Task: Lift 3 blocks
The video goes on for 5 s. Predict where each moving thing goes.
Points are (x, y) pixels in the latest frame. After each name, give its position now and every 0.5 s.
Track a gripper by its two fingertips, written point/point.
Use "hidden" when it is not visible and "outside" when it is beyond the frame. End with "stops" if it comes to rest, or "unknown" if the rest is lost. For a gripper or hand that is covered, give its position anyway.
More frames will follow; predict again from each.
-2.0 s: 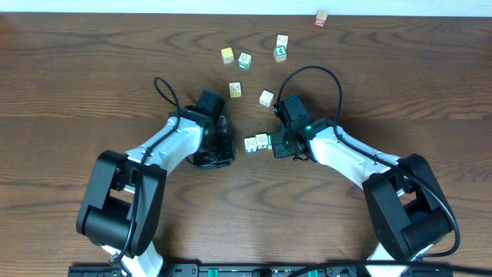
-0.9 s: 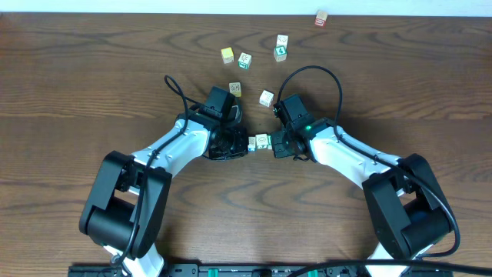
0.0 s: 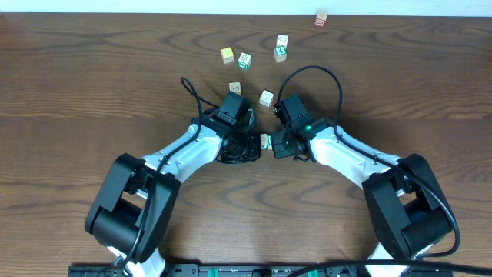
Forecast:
robot's left gripper: (258, 154)/(259, 154) (252, 157)/(253, 157) (254, 152)/(255, 152) (254, 150)/(256, 150) (255, 149)/(256, 148) (252, 162)/(253, 162) (246, 163)/(247, 163) (235, 156)/(236, 156) stops
robot's right gripper: (283, 143)/(283, 143) (283, 144)/(283, 144) (283, 144)/(283, 144) (283, 144)/(283, 144) (283, 144)/(283, 144) (285, 148)/(285, 148) (282, 158)/(282, 158) (278, 151)/(278, 151) stops

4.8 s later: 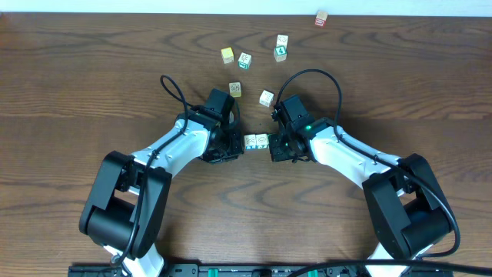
robot's left gripper: (235, 154)/(236, 154) (236, 153)/(237, 153) (234, 152)/(235, 152) (235, 134)/(236, 134) (235, 135)/(236, 135) (236, 136)/(237, 136) (241, 138)/(242, 138) (240, 141)/(241, 140) stops
robot's right gripper: (278, 150)/(278, 150) (277, 150)/(277, 150) (285, 158)/(285, 158) (290, 142)/(290, 142) (286, 137)/(286, 137) (284, 135)/(284, 135) (284, 136)/(284, 136) (278, 141)/(278, 141) stops

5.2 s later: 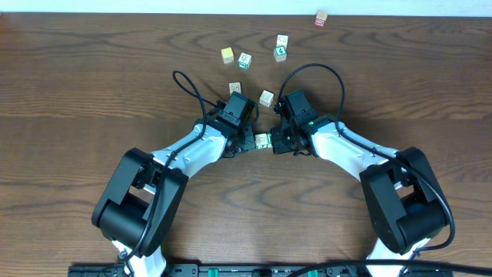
robot's left gripper: (243, 142)/(244, 142) (244, 142)/(245, 142) (244, 143)/(245, 143) (243, 144)/(244, 144) (239, 148)/(240, 148) (240, 151)/(241, 151) (240, 152)/(241, 152) (241, 152)/(242, 152) (241, 149)/(243, 149) (243, 142)/(244, 142) (244, 138)/(245, 138)

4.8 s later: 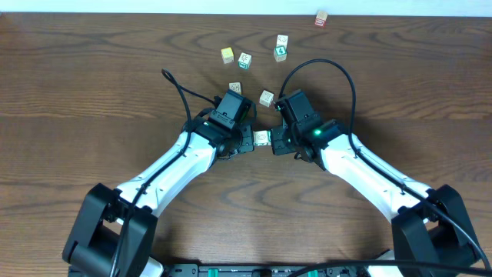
white block with blue side: (249, 138) (251, 139) (252, 139) (251, 138) (251, 136) (252, 135) (252, 134) (253, 132) (253, 131) stops
white block with round drawing: (261, 138) (263, 138) (264, 138) (263, 137) (264, 135) (265, 134) (265, 133) (266, 132) (266, 131) stops
block with green letter N: (274, 138) (275, 138) (276, 138) (276, 137) (277, 134) (278, 133) (278, 133) (279, 132) (279, 131) stops
robot's left gripper: (243, 140)/(244, 140) (245, 140)/(246, 140) (245, 139)/(247, 139) (245, 138)/(246, 138) (246, 135)/(247, 135) (246, 135)/(247, 135) (246, 133)/(247, 133) (246, 132)/(247, 132) (246, 131)/(247, 131) stops
robot's right gripper: (278, 137)/(278, 137) (280, 137)/(280, 137) (281, 138)/(281, 138) (281, 138)/(281, 138) (282, 134)/(282, 134) (282, 134)/(282, 134) (283, 135)/(283, 135) (283, 134)/(283, 134) (283, 131)/(283, 131) stops

